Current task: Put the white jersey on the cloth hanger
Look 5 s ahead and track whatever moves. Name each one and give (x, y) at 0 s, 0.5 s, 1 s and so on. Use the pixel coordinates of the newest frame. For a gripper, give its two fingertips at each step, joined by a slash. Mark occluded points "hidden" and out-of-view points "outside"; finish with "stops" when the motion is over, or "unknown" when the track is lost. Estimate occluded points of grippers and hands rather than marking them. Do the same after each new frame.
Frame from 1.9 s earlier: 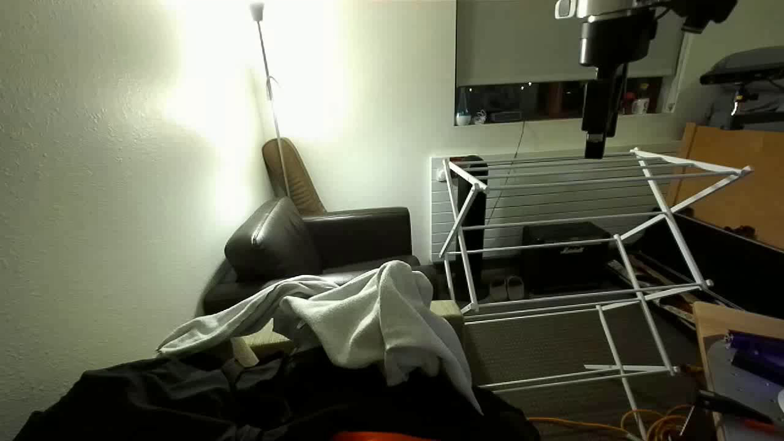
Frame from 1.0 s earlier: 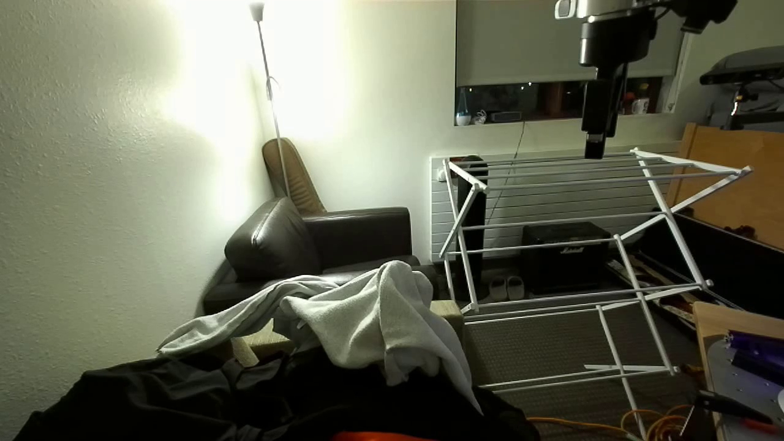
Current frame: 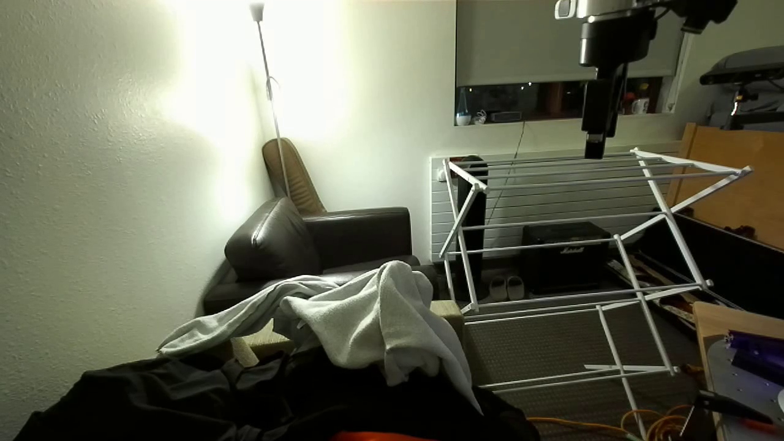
gripper: (606, 137)/(594, 157) (606, 137)/(594, 157) (598, 143)/(587, 164) (562, 164)/(554, 186) (511, 183)/(505, 208) (457, 203)/(447, 225) (421, 225)/(408, 249) (401, 240)/(391, 266) (391, 246)/(389, 273) (387, 261)/(390, 288) (388, 274)/(393, 302)

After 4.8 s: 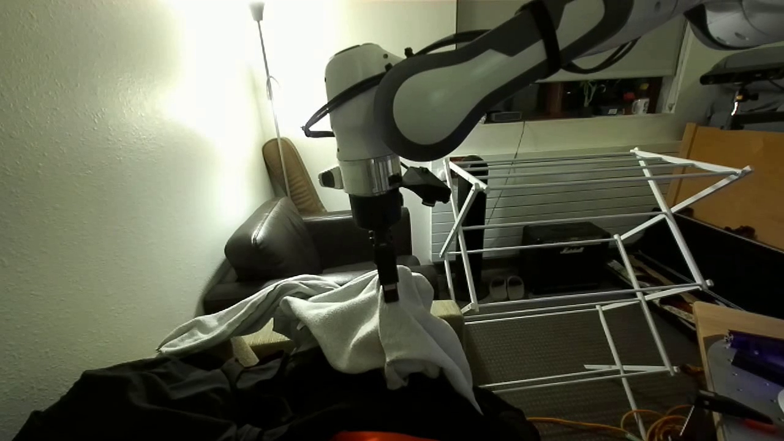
white jersey: (353, 323) (353, 324) (354, 325) (355, 326) (356, 324) (372, 312) (398, 300) (415, 283) (419, 264) (425, 249) (429, 240)
gripper: (387, 272)/(392, 300) (389, 276)/(395, 302) (392, 288)/(396, 305) (395, 299)/(396, 303) (401, 295)/(402, 298) (415, 253)/(416, 256) (434, 223)/(435, 225) (445, 195)/(446, 197) (452, 168)/(452, 169) (452, 145)/(452, 146) (454, 133)/(454, 134)

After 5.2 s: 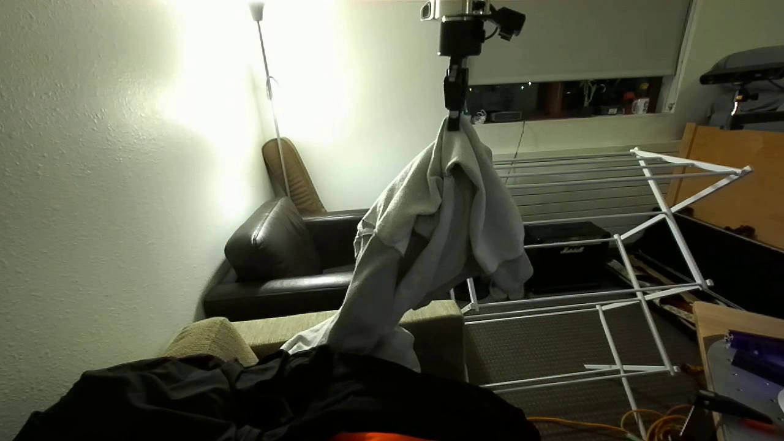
white jersey: (430, 238) (433, 224) (436, 211) (443, 206) (450, 196) (452, 183) (456, 167) (463, 145) stops
gripper: (455, 130)/(454, 131) (454, 112)/(453, 112) (452, 89)/(450, 90) (457, 77)/(455, 77) (463, 57)/(461, 57) (466, 43)/(464, 43) (469, 27)/(467, 27) (471, 8)/(469, 7) outside outside outside

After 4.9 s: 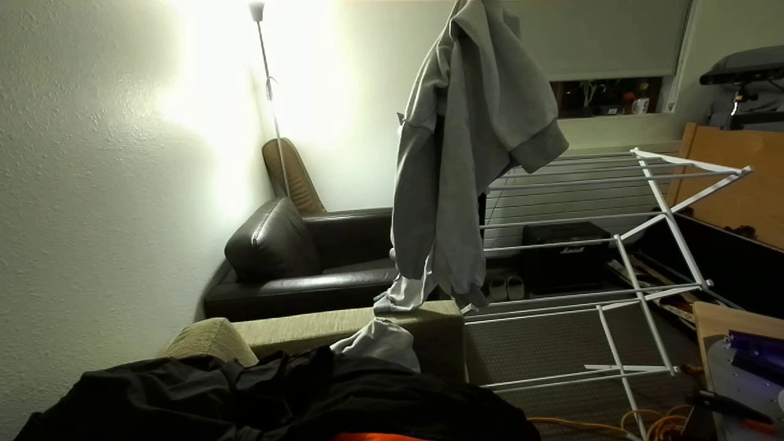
white jersey: (463, 141) (463, 141) (454, 133) (445, 120) (440, 108) (437, 101) (443, 96) (453, 92) (462, 92) (467, 96) (476, 100)

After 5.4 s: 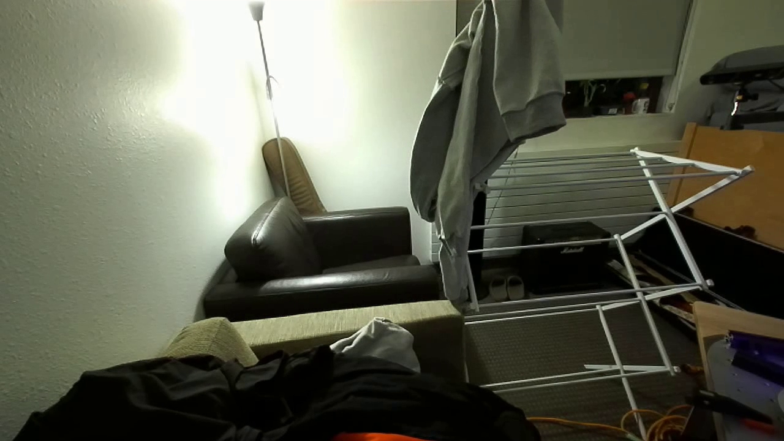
white jersey: (484, 104) (498, 109) (511, 116) (505, 121) (500, 125) (496, 128) stops

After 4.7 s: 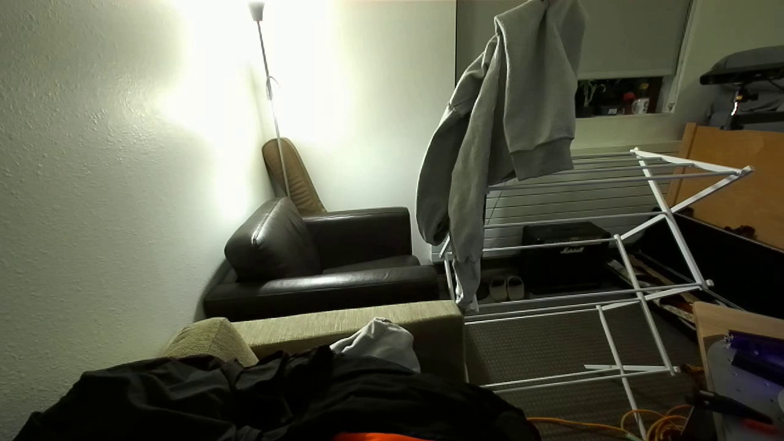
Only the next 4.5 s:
white jersey: (495, 130) (495, 131) (496, 132) (493, 132) (479, 145) (471, 149) (468, 150) (466, 151) (463, 148) (459, 143)
gripper: outside outside (554, 1)/(549, 2) (551, 2)/(546, 3) (513, 29)/(509, 29) (498, 37)/(494, 37) (495, 43)/(492, 43) (490, 49)/(487, 49) (495, 48)/(492, 48) (500, 43)/(497, 42)

